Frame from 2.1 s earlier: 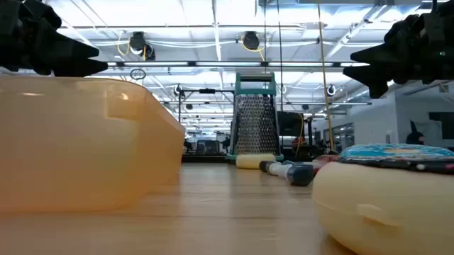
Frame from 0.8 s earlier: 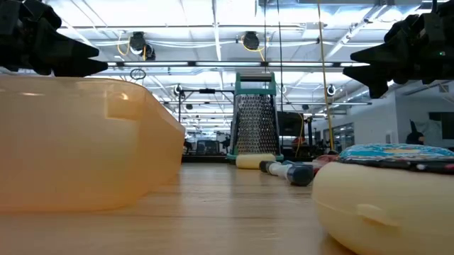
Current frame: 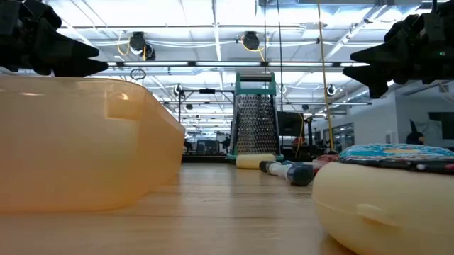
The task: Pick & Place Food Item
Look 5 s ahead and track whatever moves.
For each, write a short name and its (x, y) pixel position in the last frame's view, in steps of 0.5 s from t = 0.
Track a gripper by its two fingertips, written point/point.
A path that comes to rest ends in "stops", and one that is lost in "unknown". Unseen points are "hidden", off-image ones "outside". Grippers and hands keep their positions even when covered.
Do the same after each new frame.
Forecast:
red popcorn packet: (336, 161) (336, 161) (336, 161) (336, 161) (336, 161) (336, 161) (336, 161) (336, 161) (336, 161) (330, 143) (330, 103)
robot's right gripper: (350, 74)/(343, 86) (350, 75)/(343, 86) (350, 74)/(343, 85) (346, 49)/(341, 67) (343, 52)/(341, 66) (333, 95)/(336, 105) (328, 134)/(339, 135) (338, 162)/(348, 159) (340, 160)/(343, 159) (328, 132)/(328, 132) (311, 64)/(311, 64)

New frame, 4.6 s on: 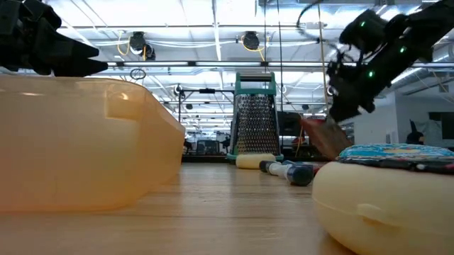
red popcorn packet: (328, 139) (330, 94) (332, 49) (333, 4) (328, 18) (319, 25) (310, 31) (306, 32) (306, 31) (270, 25) (209, 17)
robot's left gripper: (108, 66)/(99, 54) (108, 66)/(99, 54) (108, 66)/(99, 54) (107, 22)/outside (103, 11)/outside (138, 15)/outside outside outside outside outside outside
robot's right gripper: (322, 118)/(322, 118) (311, 55)/(311, 55) outside outside outside outside outside outside outside outside outside

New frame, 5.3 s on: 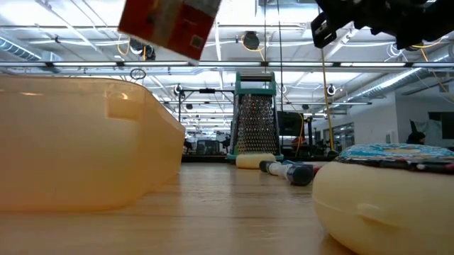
red popcorn packet: (173, 12) (125, 52) (120, 69) (126, 79) (121, 96) hidden hidden hidden hidden hidden hidden
blue frosted toy donut: (396, 165) (396, 165) (396, 165) (396, 165) (396, 165) (396, 165) (396, 165) (396, 165) (391, 163) (386, 160) (375, 163)
blue marker with white tip: (297, 166) (297, 166) (297, 166) (297, 166) (297, 166) (297, 166) (297, 166) (297, 166) (294, 167) (291, 167) (282, 167)
robot's left gripper: outside (121, 1)/outside (130, 53)/(126, 50) (137, 61)/(133, 55) (136, 66)/(118, 36) (146, 20)/outside (168, 41)/(165, 12) (176, 51)/(177, 27) stops
robot's right gripper: outside outside outside/(305, 2) outside/(306, 8) outside/(306, 9) outside/(314, 1) (368, 85)/(354, 93) outside outside outside (433, 156)/(433, 156)

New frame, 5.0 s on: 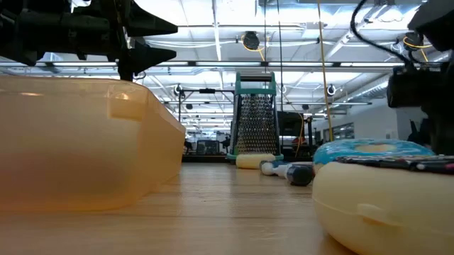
red popcorn packet: (362, 163) (367, 113) (350, 60) (346, 42) (361, 39) (379, 39) (386, 25) (383, 19) (358, 22) (267, 14) (179, 15)
red popcorn packet: (311, 166) (295, 166) stops
blue frosted toy donut: (375, 163) (358, 169) (355, 172) stops
blue marker with white tip: (282, 167) (213, 166) (182, 164) (176, 164) stops
robot's left gripper: (176, 53)/(177, 29) (176, 52)/(177, 29) (198, 30)/outside (238, 16)/outside (308, 4)/outside (312, 5)/outside outside outside outside outside outside
robot's right gripper: (433, 156)/(433, 156) (377, 57)/(377, 57) outside outside outside outside outside outside outside outside outside

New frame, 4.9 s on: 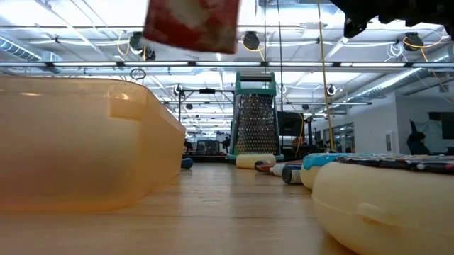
red popcorn packet: (194, 7) (120, 48) (80, 62) (78, 58) hidden hidden hidden hidden hidden hidden hidden
robot's left gripper: outside outside outside outside outside (94, 31)/outside (105, 8)/outside (122, 4)/outside (169, 35)/(176, 20) (179, 35)/(184, 14) (177, 41)/(183, 20)
robot's right gripper: outside outside outside (319, 5)/(314, 11) (319, 10)/(314, 16) (319, 13)/(314, 18) (320, 15)/(314, 21) (319, 17)/(314, 22) (321, 46)/(315, 55) (339, 151)/(323, 148) (327, 172)/(315, 159)

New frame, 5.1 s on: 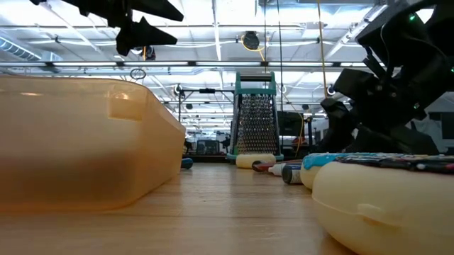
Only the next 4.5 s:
red popcorn packet: (294, 166) (293, 152) (293, 92) (293, 27) (289, 29) (266, 24) (244, 19) (199, 20) (149, 41) (119, 21)
robot's left gripper: (177, 41)/(183, 19) (177, 41)/(183, 19) (185, 32)/(190, 8) (224, 1)/outside outside outside outside outside outside outside
robot's right gripper: (326, 171)/(316, 160) (316, 148)/(315, 148) (318, 43)/(318, 43) outside outside outside outside outside outside outside

